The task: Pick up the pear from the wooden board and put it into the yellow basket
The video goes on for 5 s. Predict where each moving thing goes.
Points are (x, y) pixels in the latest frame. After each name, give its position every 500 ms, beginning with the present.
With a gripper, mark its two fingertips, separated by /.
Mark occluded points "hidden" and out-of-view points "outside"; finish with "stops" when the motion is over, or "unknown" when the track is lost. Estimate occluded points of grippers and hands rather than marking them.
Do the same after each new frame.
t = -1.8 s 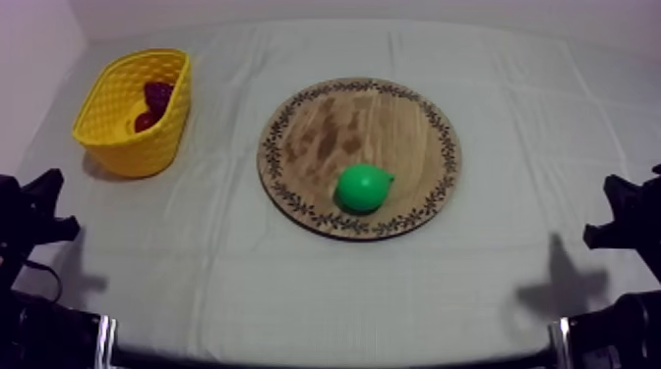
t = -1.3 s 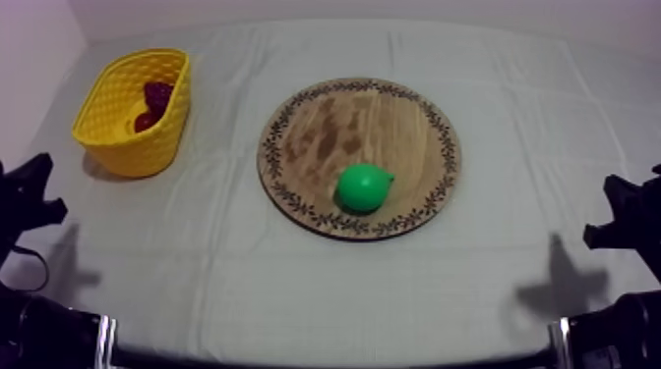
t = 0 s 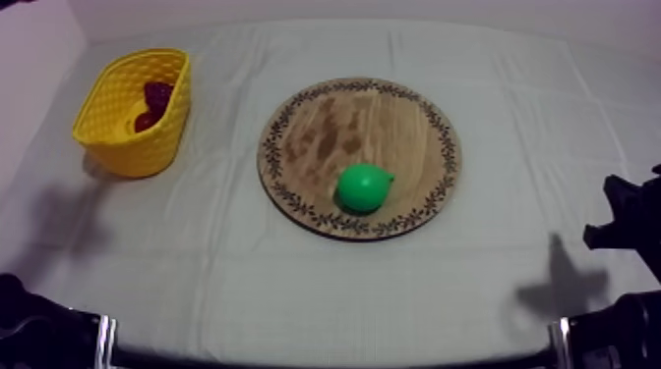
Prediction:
robot's left gripper: outside outside (311, 44)/(311, 44) (337, 75)/(337, 75) (305, 47)/(341, 97) (288, 65)/(332, 144) (302, 100)/(339, 172) (321, 129)/(353, 195) (330, 144)/(360, 206) (336, 148)/(364, 207) (343, 157)/(368, 214)

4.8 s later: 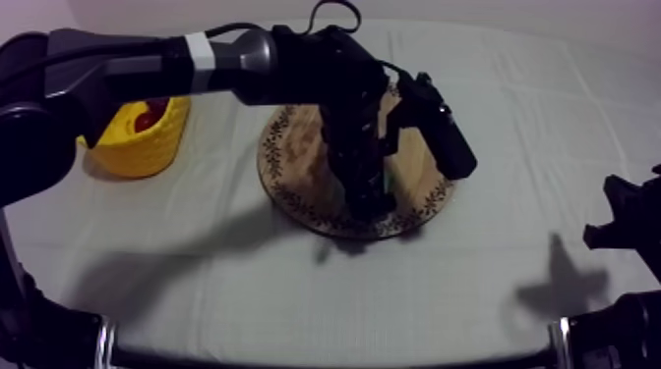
green pear: (364, 188) (362, 189) (359, 182) (341, 163) (276, 122) (197, 87) (146, 68) (125, 76) (129, 97) (142, 113) (149, 121)
robot's left gripper: (341, 156)/(367, 214) (346, 159)/(370, 215) (347, 162)/(368, 206) (341, 148)/(360, 185) (273, 113)/(295, 149) (181, 62)/(211, 92) (131, 41)/(164, 56) (122, 83)/(154, 95) (121, 92)/(155, 103) (105, 74)/(157, 83) (90, 28)/(100, 27)

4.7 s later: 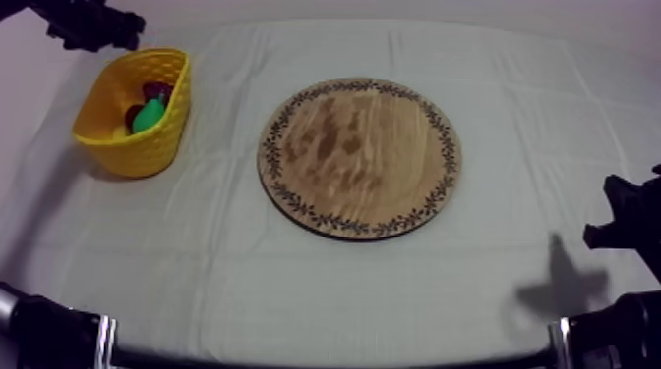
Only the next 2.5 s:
robot's left gripper: (99, 50)/(140, 51) (72, 22)/(74, 22) (22, 52)/(22, 52) (33, 136)/(33, 136) (60, 171)/(60, 171) (62, 176)/(62, 176)

